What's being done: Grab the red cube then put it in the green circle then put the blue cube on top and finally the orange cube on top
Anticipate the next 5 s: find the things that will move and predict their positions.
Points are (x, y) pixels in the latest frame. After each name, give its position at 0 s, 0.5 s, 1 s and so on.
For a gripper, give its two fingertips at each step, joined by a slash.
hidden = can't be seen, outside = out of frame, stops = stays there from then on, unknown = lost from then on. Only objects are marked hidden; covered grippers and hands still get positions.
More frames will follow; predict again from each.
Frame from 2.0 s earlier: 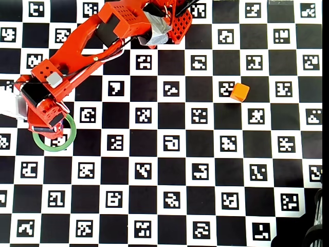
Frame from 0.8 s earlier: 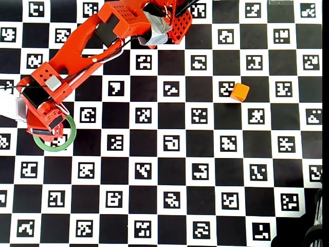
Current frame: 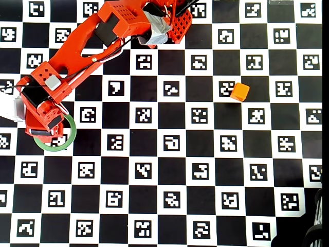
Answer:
red robot gripper: (50, 139)/(53, 122) (52, 138)/(54, 121) (53, 138)/(55, 121) (53, 138)/(55, 121) (50, 150)/(55, 121) (46, 158)/(54, 121) (46, 155)/(53, 118) (52, 147)/(58, 109) (72, 140)/(79, 102) (111, 139)/(118, 102) (160, 139)/(164, 102)

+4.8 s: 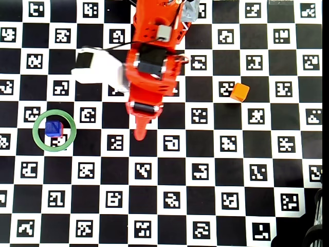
red robot gripper: (139, 140)/(145, 103) (192, 137)/(193, 100) (237, 124)/(233, 88) (255, 113)/(249, 79) (249, 114)/(245, 81) (248, 115)/(246, 85) (249, 114)/(245, 85) (250, 114)/(244, 85) (251, 113)/(243, 83) (249, 115)/(241, 85) (247, 116)/(240, 86)

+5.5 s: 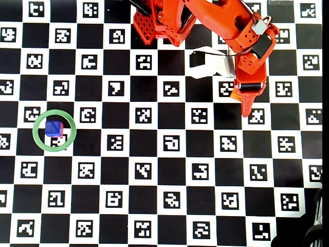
red robot gripper: (245, 117)/(240, 86) (243, 113)/(240, 85) (241, 113)/(241, 85) (239, 117)/(240, 86) (235, 116)/(240, 86) (236, 112)/(241, 85) (238, 103)/(241, 86) (235, 106)/(239, 89) (231, 108)/(236, 91) (215, 124)/(221, 106) (181, 127)/(185, 109)

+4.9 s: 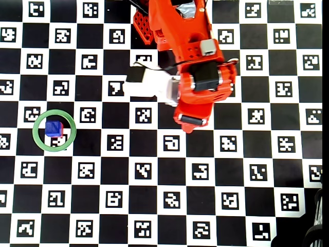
red robot gripper: (188, 129)/(192, 111) (154, 119)/(156, 101) (126, 120)/(128, 102) (99, 120)/(100, 103) (73, 123)/(75, 106) (58, 135)/(60, 118) (52, 135)/(55, 118) (51, 135)/(54, 118) (48, 134)/(52, 117) stops

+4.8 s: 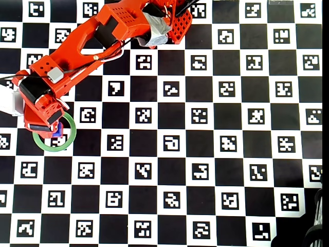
red robot gripper: (48, 135)/(52, 118) (51, 137)/(54, 120) (51, 137)/(54, 120) (51, 138)/(54, 120) (52, 138)/(54, 120) (52, 138)/(54, 120) (52, 138)/(54, 120) (53, 138)/(55, 121) (54, 138)/(56, 121) (53, 138)/(55, 120) (47, 145)/(51, 118)

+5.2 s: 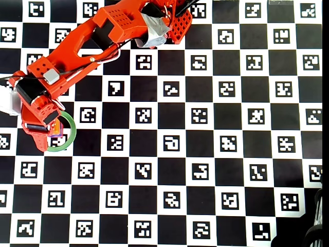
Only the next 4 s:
red robot gripper: (44, 151)/(48, 116) (43, 153)/(48, 116) (48, 145)/(54, 107) (69, 112)/(80, 89) (103, 102)/(106, 94) (141, 100)/(140, 95) (159, 96)/(155, 95) (158, 89)/(154, 89) (157, 87)/(153, 87)

